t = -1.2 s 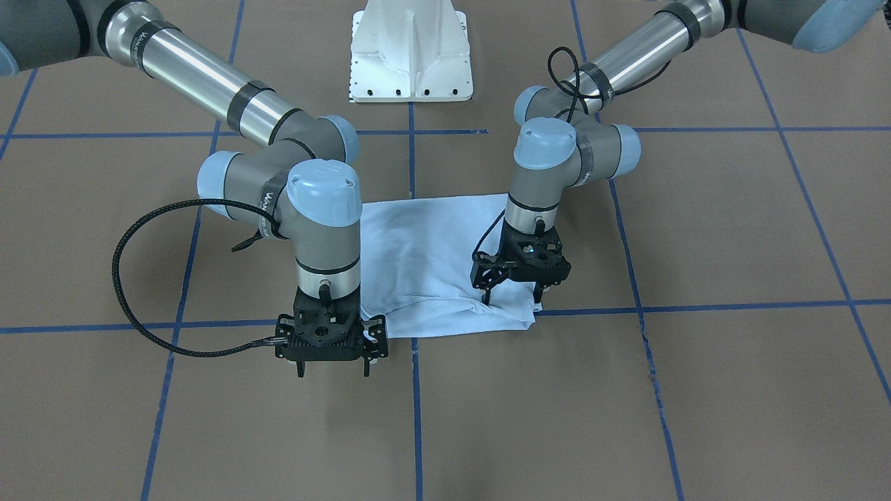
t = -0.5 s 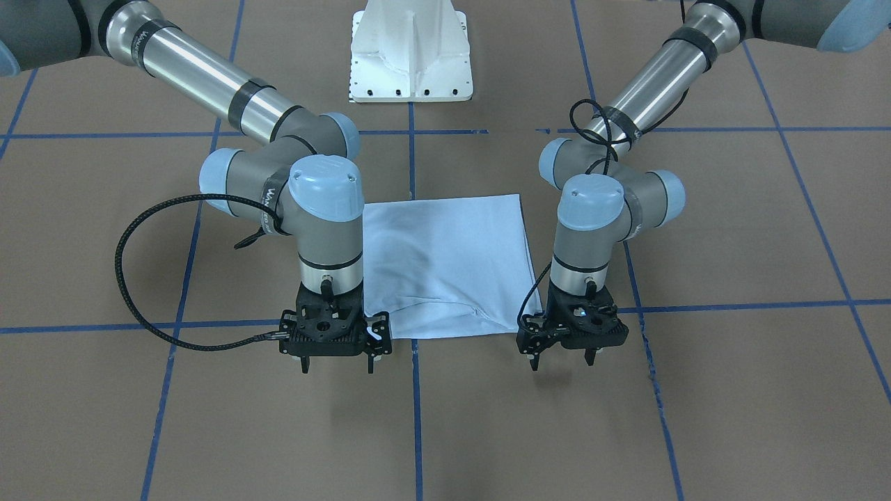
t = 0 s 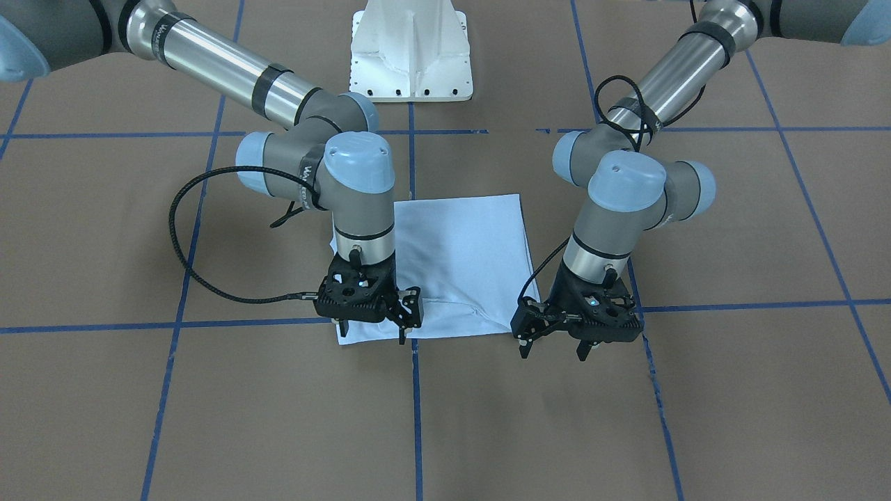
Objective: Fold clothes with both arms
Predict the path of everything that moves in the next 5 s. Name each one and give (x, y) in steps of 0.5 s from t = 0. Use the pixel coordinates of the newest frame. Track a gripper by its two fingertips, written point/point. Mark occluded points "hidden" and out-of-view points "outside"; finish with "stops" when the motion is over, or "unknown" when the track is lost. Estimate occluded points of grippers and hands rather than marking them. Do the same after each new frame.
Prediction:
light blue folded shirt: (432, 269) (432, 269) (432, 269) (425, 275) (417, 284) (412, 289) stops
robot's left gripper: (578, 352)/(525, 347) (583, 348)/(530, 342) (589, 346)/(536, 340) (592, 343)/(539, 337) (592, 342)/(540, 337) (596, 332)/(543, 324) (680, 305)/(622, 288) (849, 286)/(783, 263) outside/(850, 221) outside outside
robot's right gripper: (408, 327)/(360, 320) (391, 321)/(364, 317) (379, 323)/(371, 322) (365, 334)/(365, 334) (343, 348)/(343, 348) (338, 358)/(305, 355) (180, 322)/(111, 330) outside outside outside outside

